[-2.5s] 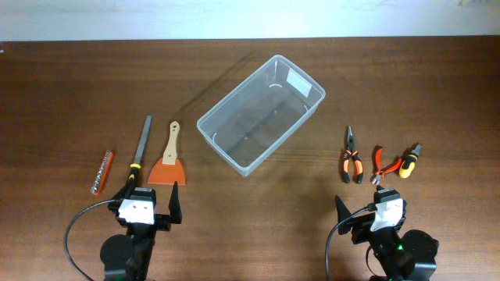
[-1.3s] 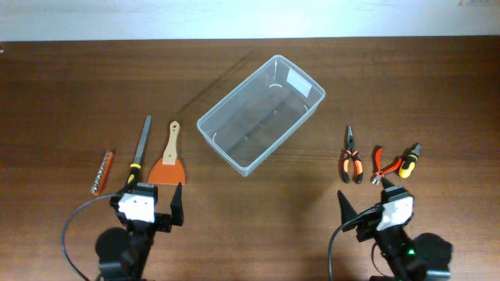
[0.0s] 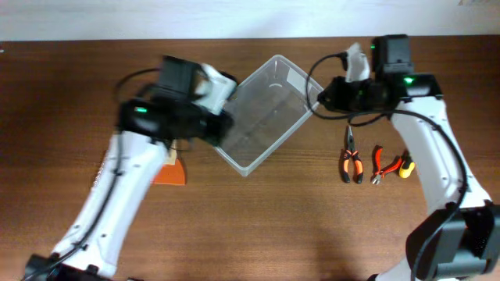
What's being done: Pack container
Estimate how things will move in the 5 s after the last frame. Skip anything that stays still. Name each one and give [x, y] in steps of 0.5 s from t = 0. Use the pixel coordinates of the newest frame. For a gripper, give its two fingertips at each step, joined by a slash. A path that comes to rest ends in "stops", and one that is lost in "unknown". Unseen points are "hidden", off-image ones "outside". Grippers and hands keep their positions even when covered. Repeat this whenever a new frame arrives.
clear plastic bin: [261, 114] [261, 114] [264, 111] [271, 106] [275, 106] [278, 106] [277, 106] [271, 106] stops
robot's left gripper: [229, 122]/[232, 124] [264, 161]/[265, 161] [263, 170]/[263, 170] [229, 153]/[229, 153] [224, 134]/[225, 134] [140, 93]/[151, 95] [100, 107]/[119, 107] [120, 123]/[140, 123] [156, 136]/[180, 139] [161, 144]/[185, 148] [161, 155]/[180, 158]
robot's right gripper: [318, 98]/[319, 98] [309, 95]/[309, 95] [306, 103]/[306, 103] [311, 123]/[311, 123] [331, 59]/[331, 59] [371, 90]/[371, 90] [339, 102]/[339, 102] [339, 106]/[339, 106] [395, 94]/[418, 104] [467, 105]/outside [483, 118]/outside

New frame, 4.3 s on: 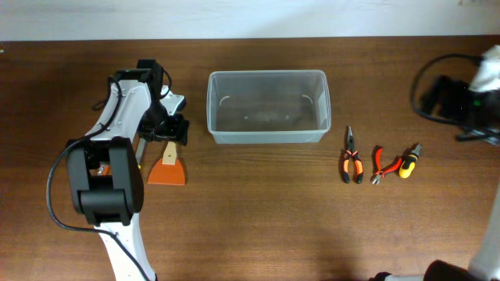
orange scraper with wooden handle: [169, 156] [169, 156] [168, 159] [172, 150] [187, 107] [205, 91] [223, 101] [241, 112] [248, 119] stops
robot's left gripper: [162, 140]/[185, 144] [162, 154]/[183, 157] [168, 155]/[170, 156] [176, 148]/[183, 150] [166, 105]/[175, 108] [257, 64]/[260, 73] [259, 94]/[259, 102] [245, 102]/[245, 112] [246, 103]/[249, 135] [172, 70]/[192, 114] [111, 138]/[149, 140]
robot's right gripper: [423, 99]/[465, 119] [484, 117]/outside [483, 118]/outside [483, 119]/outside [483, 119]/outside [483, 119]/outside [482, 120]/outside [481, 121]/outside stops

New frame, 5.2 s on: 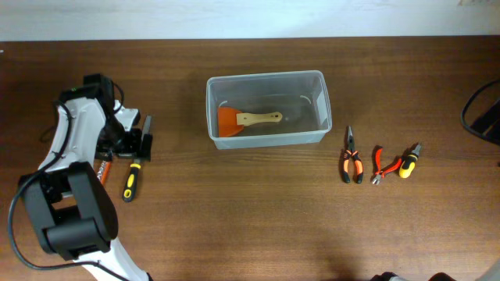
file with black and yellow handle: [137, 159] [137, 159] [137, 159] [138, 159] [142, 143] [162, 68] [222, 79] [270, 88] hidden hidden [263, 91]
robot's left gripper: [113, 159]/[149, 159] [123, 171]/[153, 172] [128, 171]/[148, 172] [134, 171]/[142, 171] [136, 171]/[142, 171] [168, 55]/[174, 58] [257, 76]/[258, 83] [255, 85]/[256, 91] [250, 75]/[256, 104] [222, 67]/[242, 99] [103, 121]/[142, 125]

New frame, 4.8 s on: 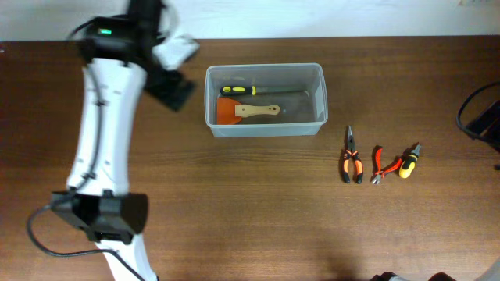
clear plastic bin: [266, 100] [266, 100] [266, 100] [266, 100] [266, 100] [266, 100] [266, 100] [266, 100] [266, 110] stops
orange scraper with wooden handle: [247, 111] [247, 111] [247, 111] [247, 111] [247, 111] [247, 111] [247, 111] [247, 111] [247, 119] stops
file with black and yellow handle: [263, 91] [263, 91] [263, 91] [263, 91] [263, 91] [263, 91] [263, 91] [263, 91] [265, 100] stops
orange socket rail: hidden hidden [102, 173] [103, 163] [112, 113] [177, 47] [270, 89] [292, 114] [292, 135] [292, 139] [292, 139]
robot's left gripper: [142, 82]/[179, 103] [87, 154]/[123, 153] [93, 173]/[118, 174] [98, 176]/[111, 177] [106, 172]/[108, 173] [178, 45]/[180, 47] [272, 86]/[272, 89] [290, 111]/[290, 114] [289, 103]/[289, 132] [229, 12]/[255, 46] [107, 65]/[148, 71]
robot's right gripper: [471, 124]/outside [471, 124]/outside [472, 123]/outside [472, 122]/outside [472, 122]/outside [472, 122]/outside [470, 125]/outside [467, 130]/outside [467, 131]/outside [434, 120]/[473, 144] [364, 149]/[395, 155]

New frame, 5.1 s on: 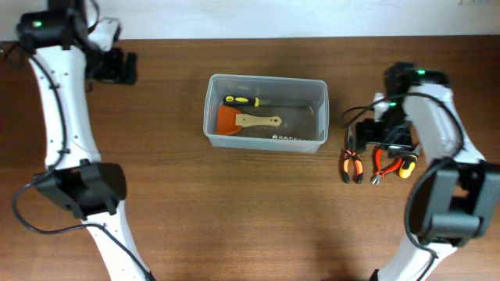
orange socket rail: [292, 139] [292, 139] [292, 139] [291, 139] [291, 139] [291, 139] [291, 139] [291, 139] [283, 144] [280, 146] [280, 146]
orange and black needle-nose pliers: [352, 156] [352, 156] [352, 156] [352, 156] [361, 154] hidden [262, 94] [248, 107] [247, 127] [248, 135] [248, 135]
robot's left gripper: [96, 75]/[136, 78] [77, 86]/[117, 85] stops
robot's right gripper: [358, 153]/[387, 156] [347, 150]/[370, 152] [329, 166]/[353, 171] [342, 169]/[348, 170] [351, 168]/[352, 169] [351, 110]/[351, 110] [280, 101]/[280, 101] [259, 112]/[259, 111] [258, 137]/[259, 136] [268, 134]/[271, 124] [399, 70]/[422, 68]

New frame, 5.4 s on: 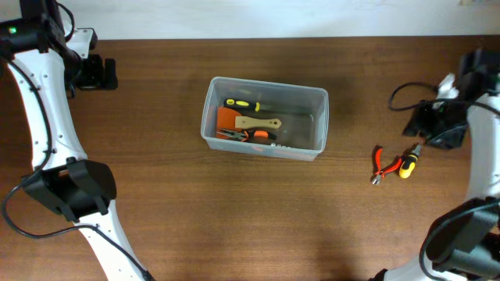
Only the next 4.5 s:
small red cutting pliers: [384, 166] [384, 166] [384, 166] [384, 166] [384, 166] [384, 166] [384, 168] [355, 116] [296, 105] [291, 113]
stubby yellow and black screwdriver: [409, 162] [409, 162] [410, 162] [410, 162] [410, 162] [410, 162] [416, 164] [418, 159] [422, 157] [423, 157]
robot's right gripper: [404, 133]/[422, 141] [374, 149]/[390, 157] [358, 160]/[371, 165] [362, 157]/[377, 162] [377, 152]/[396, 156] [371, 157]/[386, 161] [377, 164]/[378, 164] [367, 96]/[367, 96] [280, 103]/[280, 103] [296, 120]/[296, 120]

